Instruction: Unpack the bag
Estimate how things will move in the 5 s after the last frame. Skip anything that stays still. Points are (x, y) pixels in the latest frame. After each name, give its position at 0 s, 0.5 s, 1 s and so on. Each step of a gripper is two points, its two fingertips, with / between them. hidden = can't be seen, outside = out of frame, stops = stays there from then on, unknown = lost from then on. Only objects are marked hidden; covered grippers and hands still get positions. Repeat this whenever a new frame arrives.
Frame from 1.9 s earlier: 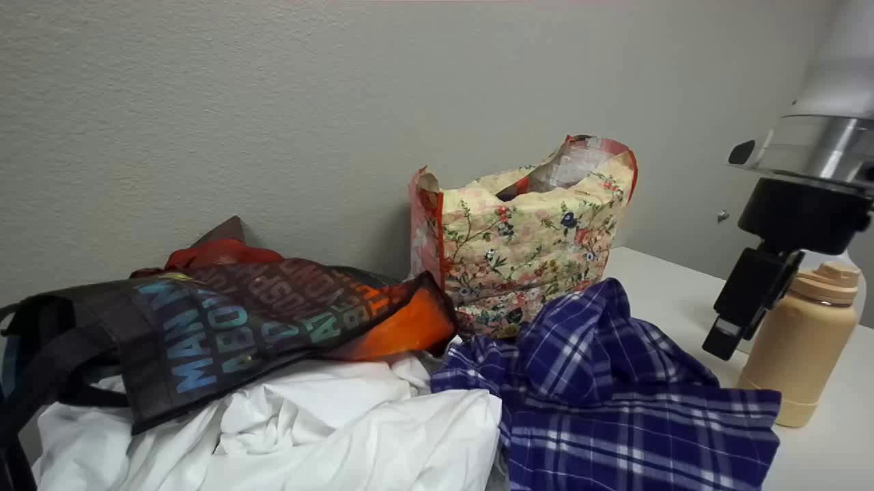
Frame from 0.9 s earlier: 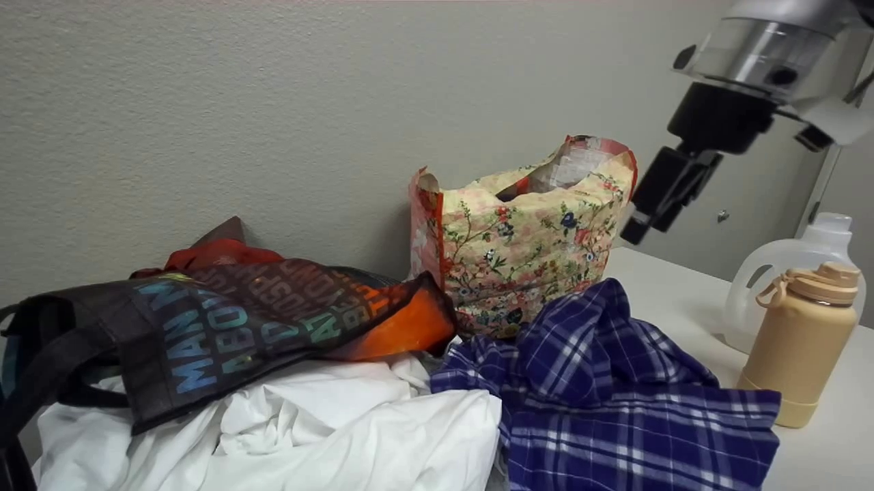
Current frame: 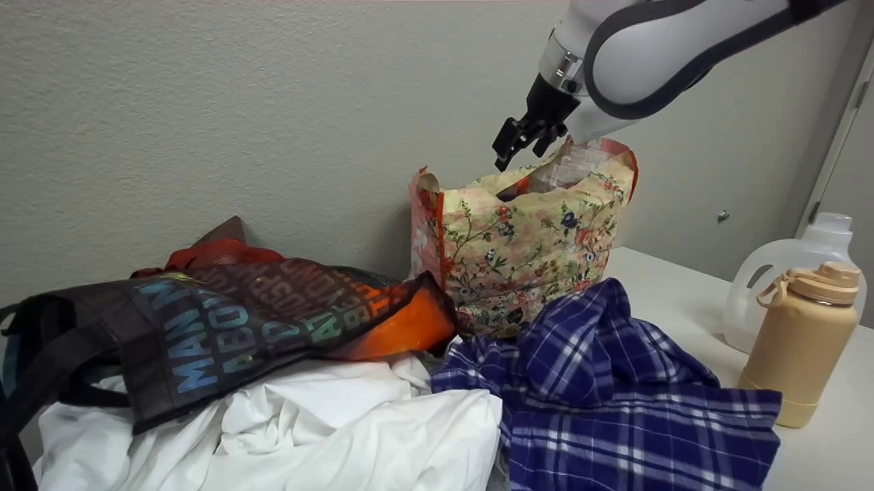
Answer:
navy fleece jacket: (519, 259) (519, 259) (519, 259) (519, 259) (519, 257) (520, 243) (525, 210) (533, 173) (580, 150) (625, 153) (662, 170)
gripper: (534, 153)/(500, 167) (541, 181)/(505, 195) (532, 224)/(500, 235) (518, 233)/(507, 237) (514, 230)/(510, 231) (528, 184)/(523, 185) (547, 120)/(542, 121) (582, 17)/(577, 17) outside outside (856, 13)/(852, 11)

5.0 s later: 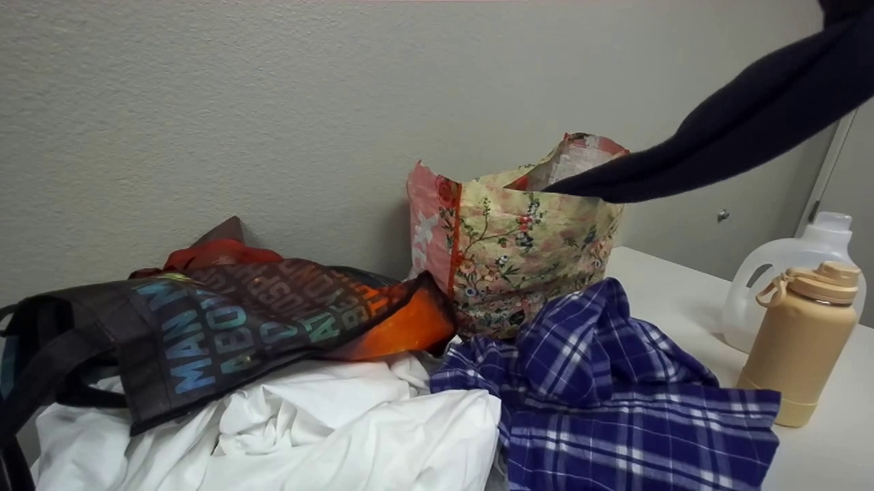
navy fleece jacket: (662, 170) (661, 247) (642, 311) (648, 317) (655, 324) (655, 325) (655, 325) (655, 325) (655, 325) (647, 305) (638, 276)
gripper: (856, 13)/(852, 11) (818, 227)/(816, 227) (778, 387)/(776, 397) (665, 256)/(640, 267) (589, 141)/(553, 147) (546, 168)/(510, 182) (548, 224)/(512, 237) (533, 240)/(516, 246) (529, 230)/(526, 231) (535, 179)/(532, 179) (570, 99)/(567, 99)

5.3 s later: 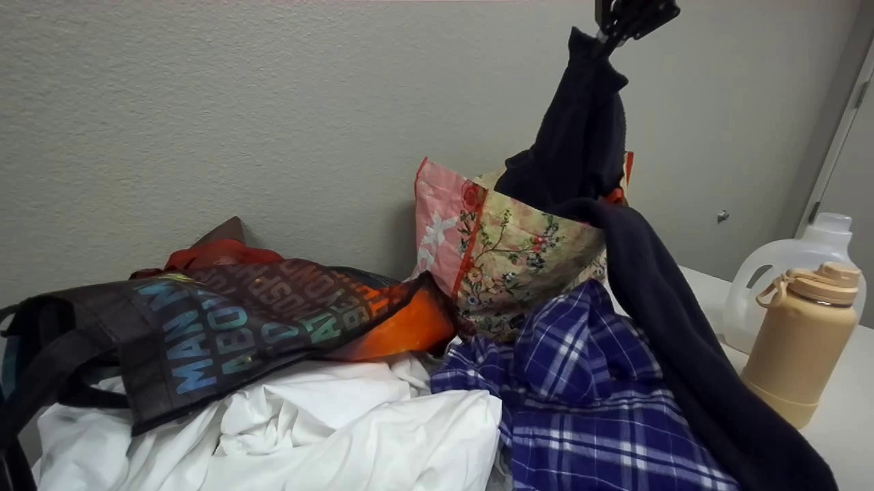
navy fleece jacket: (635, 259) (648, 231) (694, 225) (690, 265) (686, 306) (686, 311) (694, 314) (710, 322) (726, 334) (741, 345) (738, 354)
floral shopping bag: (520, 237) (523, 238) (524, 240) (526, 245) (528, 249) stops
gripper: (598, 56)/(595, 55) outside (776, 30)/(773, 28) (752, 175)/(750, 173) (715, 269)/(714, 268) (700, 271)/(699, 271) (712, 279)/(711, 279) (856, 264)/(856, 263) outside outside outside

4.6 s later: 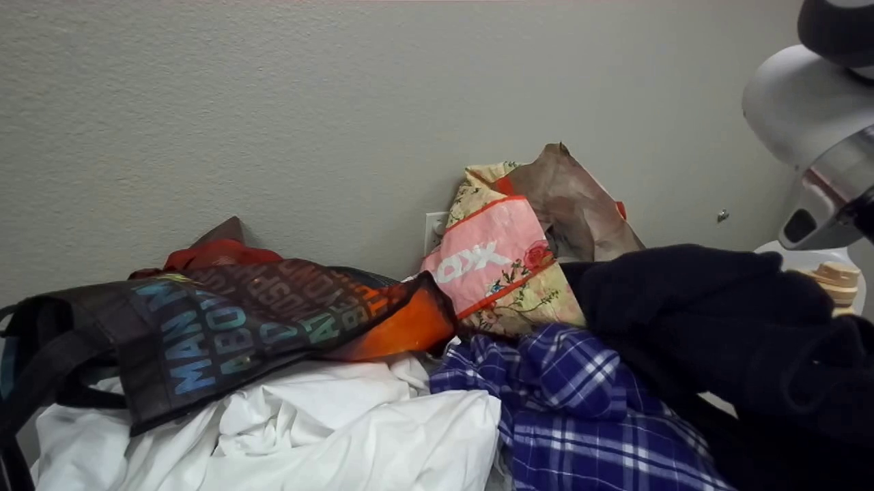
navy fleece jacket: (744, 348) (737, 356) (730, 364) (724, 371) (724, 371) (724, 371) (724, 371) (724, 371) (732, 371) (742, 360) (753, 343)
gripper: outside (864, 432)/(865, 432) (704, 354)/(687, 352) (637, 260)/(599, 249) (605, 264)/(564, 265) (617, 263)/(575, 268) (614, 289)/(574, 295) (601, 301)/(585, 304) (609, 301)/(606, 301) (672, 237)/(669, 237) (742, 168)/(741, 166)

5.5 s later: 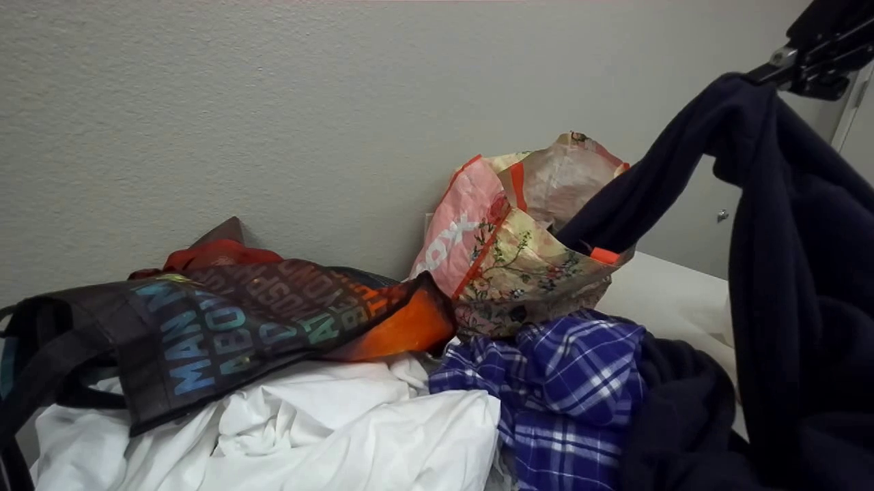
navy fleece jacket: (769, 307) (750, 268) (730, 234) (728, 229) (724, 249) (719, 295) (714, 344) (710, 364) (710, 368) (706, 374) (696, 382)
blue plaid garment: (604, 405) (604, 405) (604, 405) (601, 406) (596, 410) (590, 412) stops
gripper: (747, 92)/(747, 88) outside outside outside outside (695, 2)/outside (711, 152)/(711, 150) (698, 218)/(692, 212) (697, 228)/(672, 209) (702, 194)/(673, 169) (688, 143)/(661, 119)

